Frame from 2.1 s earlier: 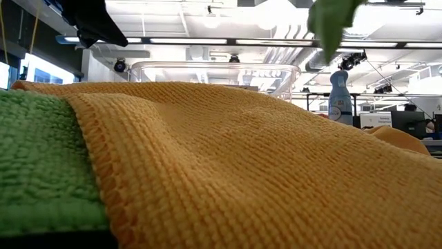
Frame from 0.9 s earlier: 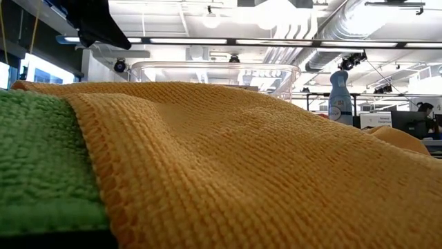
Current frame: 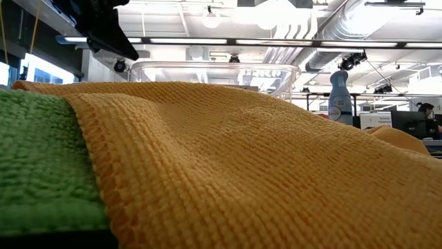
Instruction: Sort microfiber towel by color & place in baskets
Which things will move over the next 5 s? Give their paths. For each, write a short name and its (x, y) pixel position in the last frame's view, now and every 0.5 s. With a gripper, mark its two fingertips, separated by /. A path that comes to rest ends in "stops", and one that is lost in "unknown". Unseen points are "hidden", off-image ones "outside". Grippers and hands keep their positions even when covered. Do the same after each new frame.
robot's left gripper: (139, 58)/(139, 58) (139, 58)/(139, 58) (140, 56)/(140, 56) (142, 55)/(142, 55) (152, 50)/(152, 50) (145, 61)/(146, 61) (113, 102)/(118, 103) (108, 133)/(112, 134) (111, 143)/(111, 143) (123, 85)/(123, 85) (130, 9)/(130, 9)
robot's right gripper: outside outside outside (369, 17)/(369, 17) (346, 44)/(346, 44) (315, 51)/(315, 51) (308, 57)/(308, 57) (307, 55)/(307, 55) (307, 55)/(307, 55) (307, 55)/(307, 55) (302, 43)/(302, 43)

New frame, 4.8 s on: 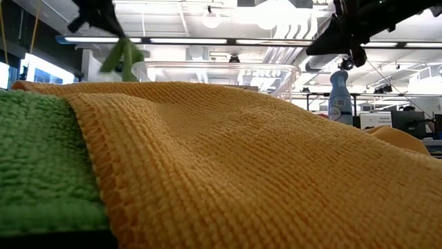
green microfiber towel: (128, 69) (155, 45) (196, 41) (205, 41) (204, 39) (256, 33) (359, 15) (434, 1) hidden hidden hidden
robot's left gripper: (123, 36)/(123, 36) outside outside outside outside outside (157, 28)/(159, 26) (143, 43)/(145, 41) stops
robot's right gripper: (306, 53)/(306, 53) (288, 9)/(290, 14) outside outside outside outside outside outside outside outside outside

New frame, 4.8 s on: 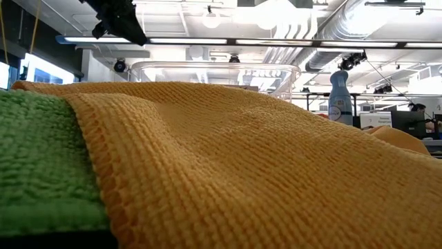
orange microfiber towel: (391, 145) (391, 145) (391, 145) (391, 145) (391, 145) (391, 145) (391, 145) (380, 131) (362, 107) (337, 79) (285, 30)
robot's right gripper: outside outside outside outside outside (397, 53)/(397, 53) (381, 114)/(386, 113) (370, 142)/(379, 141) (373, 121)/(373, 121) (330, 22)/(330, 22) outside

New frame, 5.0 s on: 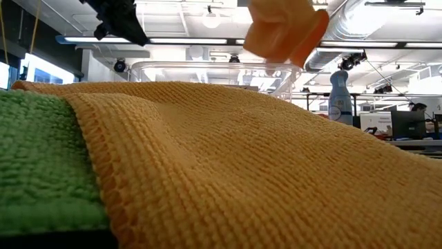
orange microfiber towel: (285, 30) (244, 49) (233, 70) (233, 81) (236, 88) (240, 94) (240, 92) (242, 90) stops
robot's left gripper: (144, 44)/(146, 42) (147, 48)/(148, 46) (148, 47)/(149, 45) (145, 49)/(145, 48) (142, 51)/(143, 50) (141, 52)/(142, 51) (141, 52)/(142, 51) (141, 52)/(142, 51) (140, 53)/(141, 52) (140, 53)/(141, 51) (139, 44)/(139, 44)
robot's right gripper: outside outside (222, 45)/(222, 45) (215, 77)/(215, 77) (213, 114)/(213, 114) (214, 132)/(214, 132) (210, 130)/(210, 130) (215, 106)/(218, 107) (227, 75)/(239, 77) (272, 59)/(273, 59) (326, 39)/(326, 39)

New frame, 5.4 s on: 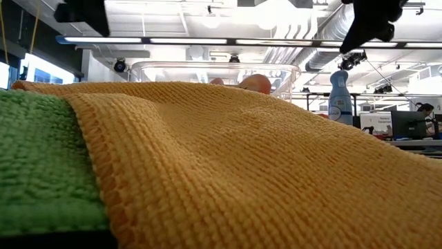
green microfiber towel: hidden hidden hidden hidden hidden hidden hidden (15, 47) (66, 47) (77, 46) (89, 45)
robot's left gripper: (108, 37)/(108, 37) (40, 33)/(40, 33) outside outside outside outside outside outside outside outside outside
robot's right gripper: (341, 52)/(341, 52) (342, 57)/(342, 57) (341, 57)/(341, 57) (341, 57)/(341, 57) (341, 57)/(341, 57) (341, 57)/(341, 57) (341, 57)/(341, 57) (340, 56)/(340, 56) (306, 27)/(306, 27) outside outside

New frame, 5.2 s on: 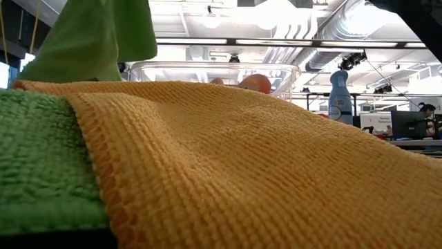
green microfiber towel: (93, 45) (153, 45) (213, 44) (390, 25) hidden hidden hidden hidden hidden hidden hidden

